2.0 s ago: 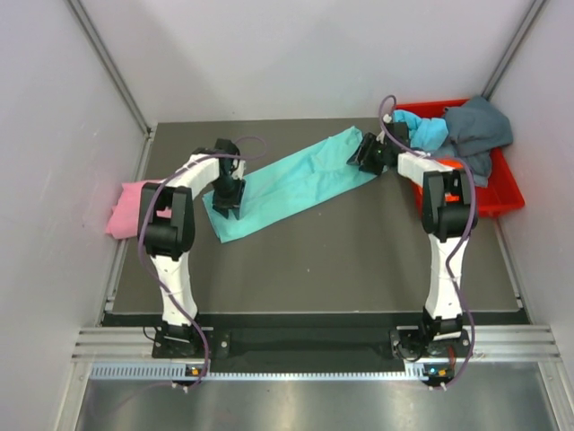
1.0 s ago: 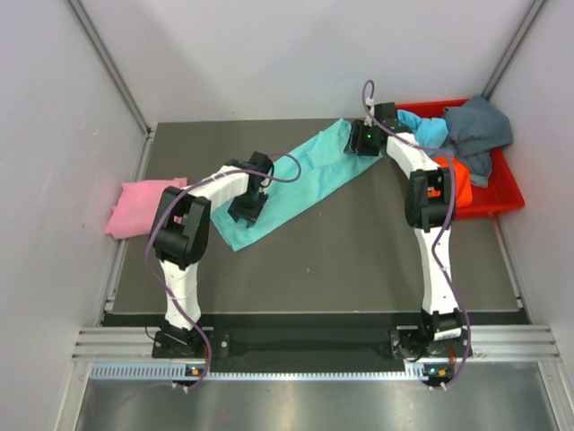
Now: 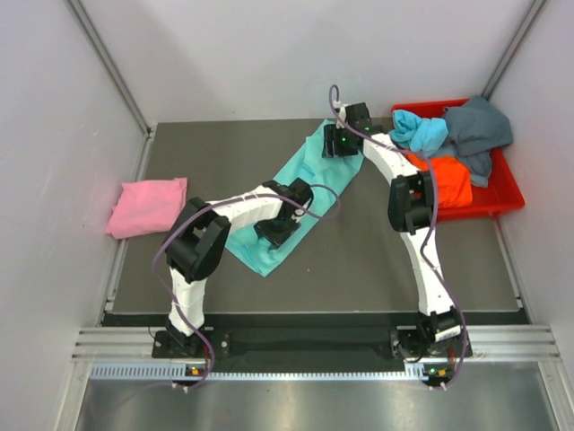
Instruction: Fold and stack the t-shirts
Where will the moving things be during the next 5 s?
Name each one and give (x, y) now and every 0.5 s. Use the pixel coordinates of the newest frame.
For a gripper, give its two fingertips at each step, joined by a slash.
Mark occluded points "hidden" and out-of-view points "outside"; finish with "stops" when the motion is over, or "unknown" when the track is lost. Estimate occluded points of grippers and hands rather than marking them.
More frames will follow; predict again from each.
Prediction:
teal t-shirt: (295, 198) (295, 200) (295, 201) (295, 201) (297, 202) (300, 206) (302, 212) stops
robot's left gripper: (261, 239)/(271, 249) (264, 225)/(276, 236) (228, 207)/(244, 212) (234, 223)/(246, 225) (241, 234)/(241, 234) (264, 261)/(264, 261) (264, 263)/(277, 270) (262, 230)/(278, 234) (258, 269)/(272, 264) (258, 281)/(271, 274) (260, 282)/(272, 274)
robot's right gripper: (323, 157)/(337, 155) (345, 141)/(361, 140) (363, 166)/(377, 168) (362, 158)/(373, 160) (359, 151)/(359, 151) (340, 145)/(340, 145) (325, 136)/(340, 140) (350, 162)/(365, 169) (346, 264)/(361, 272) (330, 280)/(344, 290) (322, 278)/(334, 287)

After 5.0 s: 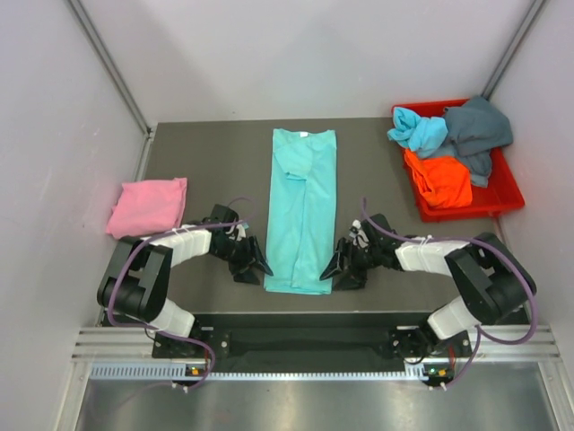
teal t-shirt: (302, 212) (302, 212) (302, 212) (302, 212) (302, 203) (304, 184) (304, 181) (304, 177) stops
robot's left gripper: (261, 282)/(272, 274) (262, 283)/(273, 274) (265, 284)/(272, 279) (268, 282)/(268, 282) (271, 264)/(271, 264) (279, 213)/(279, 213) (280, 196)/(280, 196) (279, 183)/(279, 183) (279, 173)/(279, 173) (273, 168)/(281, 166) (261, 183)/(273, 178)
robot's right gripper: (321, 278)/(333, 287) (313, 280)/(325, 288) (315, 283)/(323, 288) (319, 286)/(319, 286) (320, 272)/(320, 272) (331, 220)/(331, 220) (328, 201)/(328, 201) (324, 187)/(324, 187) (324, 178)/(324, 178) (317, 173)/(333, 176) (336, 190)/(352, 198)

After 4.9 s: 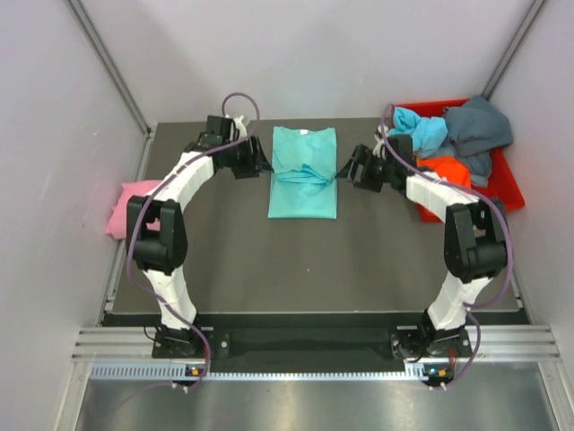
robot's left gripper: (260, 175)/(273, 171) (266, 215)/(277, 208) (268, 216)/(278, 210) (273, 217)/(276, 215) stops
robot's right gripper: (335, 179)/(352, 186) (332, 211)/(346, 221) (323, 207)/(335, 216) (323, 208)/(333, 216) (324, 213)/(334, 221) (322, 214)/(332, 222) (320, 211)/(330, 218) (325, 215)/(335, 221) (325, 214)/(333, 219) (334, 221)/(334, 221) (337, 219)/(337, 219)

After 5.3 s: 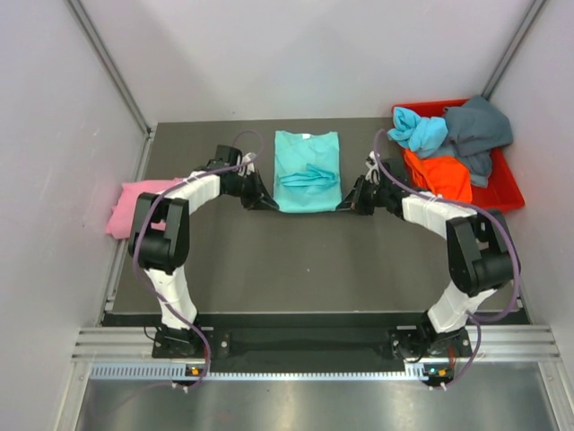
teal t-shirt: (308, 172) (308, 178) (307, 187) (305, 183) (304, 178) (305, 173) (306, 168) (307, 163) (307, 158) (302, 157) (300, 158)
robot's left gripper: (278, 207)/(278, 207) (277, 197)/(277, 197) (276, 200)/(276, 200) (279, 173)/(279, 173) (280, 159)/(280, 159) (283, 145)/(283, 145) (289, 146)/(289, 146) (292, 145)/(292, 145) (287, 119)/(287, 119) (287, 145)/(287, 145) (291, 134)/(291, 134)
robot's right gripper: (338, 208)/(338, 208) (344, 199)/(344, 199) (343, 202)/(343, 202) (332, 174)/(332, 174) (330, 162)/(330, 162) (331, 158)/(331, 158) (337, 156)/(337, 156) (341, 167)/(341, 167) (340, 144)/(356, 149) (335, 155)/(348, 162) (331, 151)/(344, 159)

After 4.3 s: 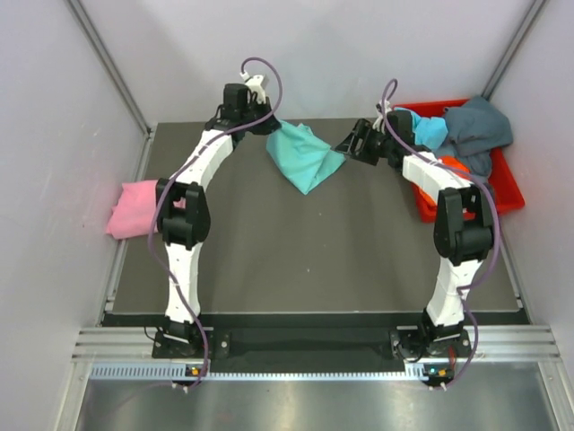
robot's left gripper: (280, 126)/(280, 126) (292, 146)/(292, 146) (268, 135)/(290, 138) (258, 137)/(283, 142) (233, 136)/(258, 138) (240, 146)/(263, 148) (242, 152)/(264, 154) (241, 150)/(263, 151) (232, 134)/(256, 135) (238, 156)/(256, 155) (250, 161)/(259, 160)
robot's right gripper: (337, 149)/(351, 155) (334, 151)/(346, 159) (330, 153)/(342, 161) (331, 159)/(344, 166) (325, 149)/(337, 156) (300, 174)/(312, 180) (301, 177)/(307, 180) (304, 192)/(304, 193) (322, 195)/(329, 200) (323, 191)/(336, 200) (331, 191)/(345, 200)

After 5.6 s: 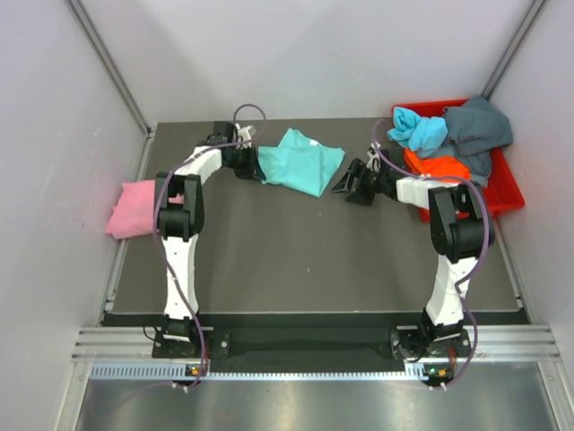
teal t-shirt: (301, 164) (299, 168) (297, 170) (297, 170) (297, 170) (296, 172) (296, 172) (296, 172) (296, 172) (301, 184) (306, 200)
robot's left gripper: (265, 178)/(266, 178) (264, 192)/(270, 190) (247, 164)/(269, 164) (244, 159)/(264, 160) (241, 159)/(262, 160) (239, 163)/(262, 164) (244, 156)/(263, 157) (250, 161)/(263, 162) (262, 162)/(262, 162) (272, 183)/(272, 183) (280, 201)/(280, 201)
robot's right gripper: (333, 191)/(346, 199) (336, 195)/(349, 203) (328, 157)/(340, 162) (322, 155)/(334, 159) (313, 162)/(324, 167) (315, 174)/(326, 180) (315, 175)/(326, 181) (315, 175)/(326, 181) (314, 175)/(326, 181) (319, 187)/(332, 193) (324, 202)/(338, 209)

